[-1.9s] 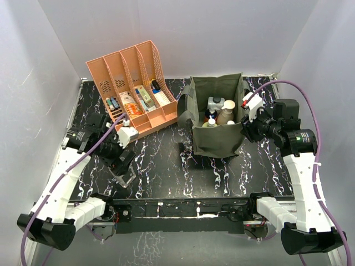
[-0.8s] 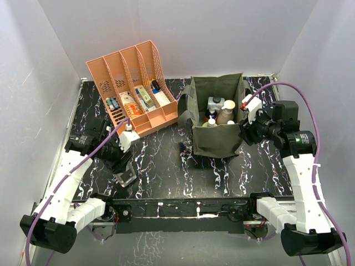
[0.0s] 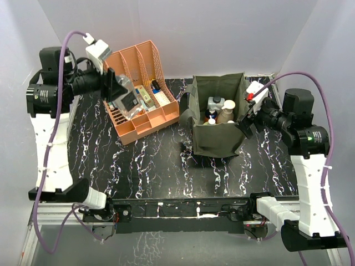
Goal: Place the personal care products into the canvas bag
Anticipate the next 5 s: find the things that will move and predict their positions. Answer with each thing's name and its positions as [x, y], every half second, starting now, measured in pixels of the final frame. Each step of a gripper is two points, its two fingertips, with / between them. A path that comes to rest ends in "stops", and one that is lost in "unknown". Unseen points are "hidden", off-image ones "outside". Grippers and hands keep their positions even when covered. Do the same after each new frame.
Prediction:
clear square bottle with black label: [126, 98] [150, 79] [187, 81] [208, 89] [213, 104] [215, 113] [215, 115] [214, 116] [214, 118] stops
left gripper: [127, 91]/[121, 83] [152, 71]/[146, 63] [192, 74]/[187, 65] [212, 81]/[208, 72] [219, 98]/[216, 89] [221, 109]/[219, 100] [219, 113]/[217, 104] [219, 115]/[217, 106] [219, 117]/[218, 107] [220, 117]/[218, 107] [217, 119]/[216, 109]
right gripper: [236, 125]/[242, 118] [229, 129]/[237, 119] [226, 131]/[235, 118] [224, 132]/[230, 115] [222, 134]/[228, 119] [222, 132]/[227, 122] [223, 130]/[227, 125] [225, 130]/[227, 127] [226, 130]/[229, 126] [228, 127]/[231, 123] [228, 126]/[231, 123]

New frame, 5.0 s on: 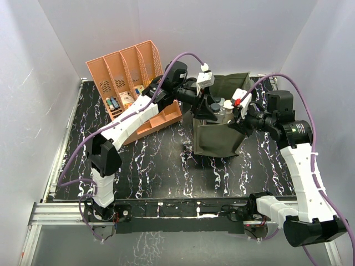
clear square bottle with black label: [214, 119] [214, 119] [212, 120] [215, 119] [219, 119] [223, 121] [222, 120] [217, 105] [205, 89] [207, 90] [207, 94]
left gripper: [217, 119]/[216, 109] [217, 118]/[216, 108] [215, 121]/[214, 110] [220, 118]/[218, 108] [226, 119]/[224, 109] [231, 120]/[228, 110] [229, 119]/[227, 110] [221, 98]/[218, 88] [210, 79]/[206, 71] [213, 82]/[209, 73] [213, 89]/[211, 81]
right gripper: [228, 126]/[231, 122] [227, 125]/[230, 122] [227, 126]/[230, 122] [226, 126]/[229, 123] [226, 128]/[229, 125] [226, 130]/[229, 126] [227, 129]/[230, 126] [226, 128]/[229, 125] [224, 132]/[227, 129] [218, 135]/[220, 132] [213, 134]/[215, 130]

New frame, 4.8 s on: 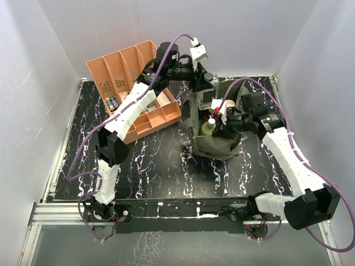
clear square bottle with black label: [207, 93] [206, 97] [207, 101] [209, 103] hidden hidden hidden hidden hidden hidden hidden
left gripper: [213, 88]/[210, 79] [214, 93]/[213, 85] [214, 98]/[217, 91] [209, 100]/[218, 96] [206, 101]/[216, 100] [204, 104]/[214, 103] [202, 107]/[213, 106] [200, 108]/[211, 107] [198, 109]/[208, 110] [197, 107]/[208, 108] [197, 103]/[208, 105]
right gripper: [212, 135]/[215, 131] [213, 132]/[215, 129] [214, 130]/[216, 127] [214, 130]/[216, 127] [214, 131]/[217, 127] [215, 132]/[218, 129] [216, 133]/[219, 130] [216, 130]/[219, 127] [218, 126]/[220, 123] stops

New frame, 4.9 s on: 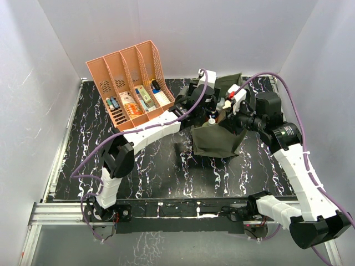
left gripper: [197, 104]/[209, 105] [191, 98]/[203, 102] [184, 93]/[197, 98] [185, 98]/[193, 102] [188, 106]/[193, 108] [190, 104]/[194, 104] [191, 101]/[195, 102] stops
right gripper: [219, 124]/[221, 121] [217, 123]/[221, 118] [216, 123]/[222, 116] [228, 114]/[235, 111] [238, 108]/[244, 109] [238, 113]/[243, 115] [239, 114]/[243, 115] [234, 113]/[239, 116] [216, 104]/[222, 108] [205, 109]/[211, 113] [201, 109]/[208, 113]

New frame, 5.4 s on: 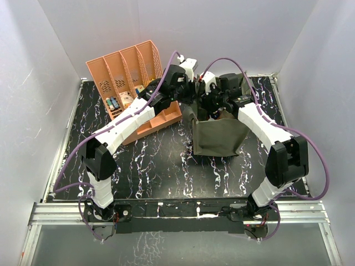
left gripper: [190, 101]/[194, 101] [190, 100]/[193, 101] [191, 98]/[194, 99] [191, 98]/[194, 99] [185, 103]/[191, 102] [185, 101]/[193, 95] [180, 98]/[192, 89] [153, 86]/[170, 84] [135, 78]/[155, 82] [129, 82]/[148, 87] [118, 89]/[139, 91]
right gripper: [200, 107]/[207, 111] [201, 107]/[208, 111] [202, 108]/[209, 112] [202, 108]/[209, 113] [202, 108]/[209, 112] [203, 103]/[210, 108] [210, 96]/[218, 101] [235, 85]/[247, 87] [249, 79]/[264, 80] [246, 86]/[262, 86] [248, 94]/[265, 94]

